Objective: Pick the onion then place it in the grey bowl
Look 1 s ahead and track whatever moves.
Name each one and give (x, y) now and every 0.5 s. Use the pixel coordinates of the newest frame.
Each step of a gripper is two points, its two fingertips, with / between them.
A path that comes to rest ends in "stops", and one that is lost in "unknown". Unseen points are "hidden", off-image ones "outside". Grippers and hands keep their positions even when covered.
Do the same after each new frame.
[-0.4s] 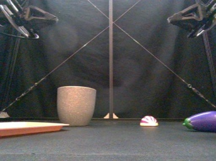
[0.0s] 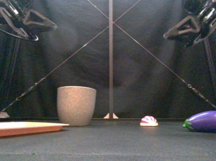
left gripper: (56, 27)/(56, 28) (56, 32)/(55, 34) (57, 32)/(56, 33)
right gripper: (164, 37)/(164, 36) (147, 80)/(149, 71) (152, 119)/(147, 116)

